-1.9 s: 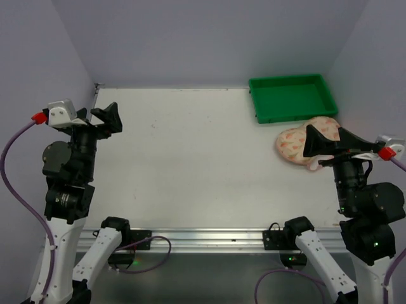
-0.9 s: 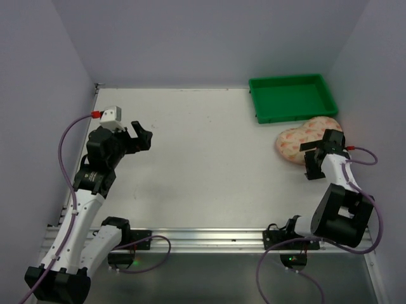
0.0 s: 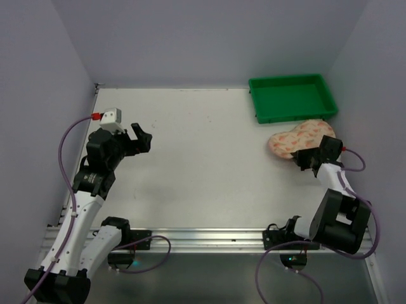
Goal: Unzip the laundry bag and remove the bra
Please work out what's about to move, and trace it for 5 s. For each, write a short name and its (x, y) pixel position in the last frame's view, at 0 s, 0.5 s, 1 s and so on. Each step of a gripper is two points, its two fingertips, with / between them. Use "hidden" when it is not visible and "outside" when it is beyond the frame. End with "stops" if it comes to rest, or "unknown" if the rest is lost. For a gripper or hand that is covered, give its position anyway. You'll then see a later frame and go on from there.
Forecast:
pink floral laundry bag: (302, 139) (213, 153) (196, 149) (196, 149) (197, 150) (201, 156) (203, 153) (202, 149) (197, 148) (196, 148) (201, 146)
robot's left gripper: (129, 138)/(151, 136) (131, 137)/(153, 134) (138, 138)/(158, 137) (159, 147)/(175, 142) (173, 154)/(184, 149) (185, 167)/(190, 164) (197, 160)/(197, 160) (195, 155)/(195, 155) (194, 156)/(194, 156) (193, 156)/(193, 156) (189, 154)/(189, 154)
robot's right gripper: (292, 155)/(292, 155) (225, 164)/(225, 164) (226, 140)/(242, 144) (232, 151)/(248, 155) (228, 162)/(243, 163) (226, 167)/(240, 166) (215, 184)/(229, 181) (208, 186)/(218, 182) (199, 171)/(208, 168) (203, 166)/(204, 166) (219, 171)/(219, 171)

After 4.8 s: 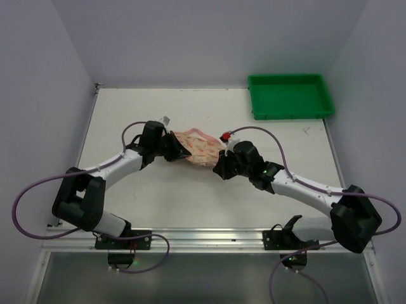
pink floral laundry bag: (200, 148) (201, 143) (201, 138) (199, 138) (203, 139) (210, 144) (213, 152) (209, 154) (206, 150) (201, 143) (195, 143)
robot's left gripper: (190, 154)/(190, 154) (191, 147)/(198, 145) (174, 153)/(188, 144) (183, 160)/(186, 158) (180, 160)/(180, 160) (181, 142)/(188, 139) (168, 161)/(182, 150) (183, 159)/(183, 159) (172, 152)/(172, 152) (173, 127)/(187, 118) (181, 159)/(192, 152)
robot's right gripper: (214, 169)/(214, 169) (213, 173)/(213, 173) (191, 168)/(191, 168) (188, 171)/(188, 171) (210, 170)/(210, 170) (200, 171)/(200, 171) (185, 167)/(185, 167) (185, 171)/(185, 171) (231, 162)/(231, 162) (199, 169)/(199, 169) (182, 167)/(182, 167)

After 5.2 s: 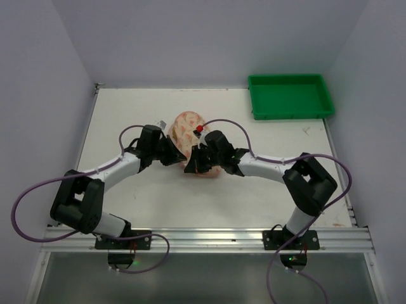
pink floral laundry bag: (193, 144) (197, 144) (193, 147) (193, 150) (194, 150) (199, 153) (209, 157) (222, 167) stops
white bra: hidden hidden hidden hidden hidden (195, 156) (202, 158) stops
robot's left gripper: (185, 158)/(185, 158) (185, 157)/(185, 157) (170, 162)/(182, 157) (162, 143)/(177, 140) (174, 139)/(182, 138) (192, 142)/(198, 141) (240, 133)/(248, 134) (263, 168)/(278, 174) (203, 119)/(221, 118) (144, 153)/(162, 149) (141, 156)/(160, 153)
robot's right gripper: (185, 171)/(185, 171) (227, 169)/(227, 169) (208, 179)/(211, 179) (216, 170)/(235, 169) (218, 170)/(236, 168) (220, 167)/(239, 166) (248, 152)/(268, 154) (269, 151)/(289, 158) (236, 153)/(257, 157) (225, 140)/(237, 146) (230, 144)/(233, 146)

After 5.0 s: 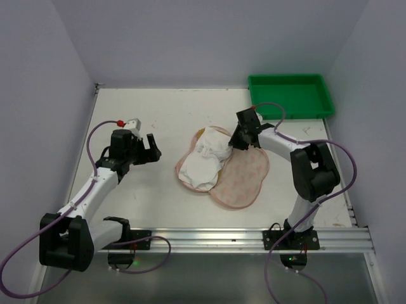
pink floral laundry bag: (223, 168) (223, 168) (223, 168) (223, 168) (223, 168) (223, 168) (223, 168) (223, 168) (220, 172) (214, 185) (211, 187)
white bra: (205, 160) (207, 160) (232, 107) (272, 65) (272, 77) (280, 89) (288, 98) (292, 100) stops
yellow bra: (208, 156) (208, 156) (208, 156) (208, 156) (208, 156) (208, 156) (208, 156) (208, 156) (205, 161) (196, 172) (195, 176)
robot's right gripper: (230, 144)/(233, 145) (232, 133)/(232, 133) (249, 65)/(249, 65) (303, 33)/(303, 33) (291, 52)/(291, 52) (300, 74)/(300, 74) (310, 72)/(319, 89) (249, 94)/(266, 98) (213, 142)/(227, 138) (204, 169)/(221, 168) (202, 147)/(217, 143)

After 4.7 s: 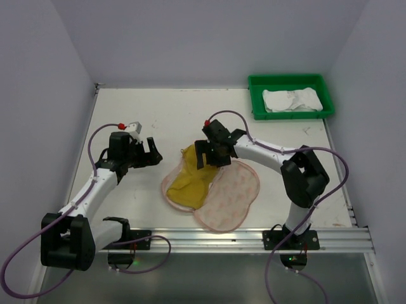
yellow bra: (194, 176) (195, 176) (195, 175) (195, 175) (210, 132) (253, 72) (281, 73) (279, 78) (273, 78) (275, 86) (285, 94)
robot's right gripper: (198, 167)/(216, 166) (209, 141)/(219, 138) (207, 148)/(213, 145) (208, 153)/(208, 153) (211, 120)/(211, 120) (282, 36)/(282, 36) (301, 54)/(301, 54) (286, 63)/(286, 63) (280, 60)/(280, 60) (293, 66)/(293, 66) (296, 68)/(313, 79)

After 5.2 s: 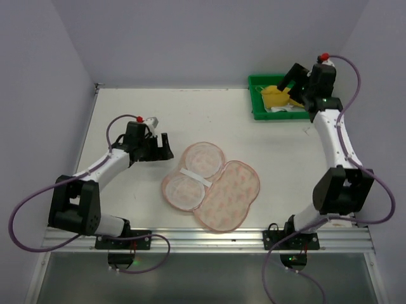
pink floral laundry bag: (211, 187) (212, 187) (214, 187) (210, 180) (208, 173) (210, 170) (213, 166) (210, 167) stops
robot's left gripper: (155, 158)/(173, 156) (181, 151)/(192, 152) (194, 154)/(194, 154) (176, 152)/(176, 152) (175, 151)/(175, 151) (176, 152)/(176, 152) (180, 151)/(180, 151) (194, 147)/(194, 147) (193, 149)/(197, 147) (166, 141)/(182, 133) (122, 125)/(144, 117)
robot's right gripper: (280, 83)/(297, 95) (242, 164)/(258, 173) (243, 179)/(258, 188) (243, 173)/(256, 181) (245, 169)/(253, 173) (247, 173)/(247, 173) (245, 149)/(245, 149) (214, 157)/(214, 157) (196, 169)/(199, 169) (201, 142)/(221, 141) (274, 118)/(299, 124)

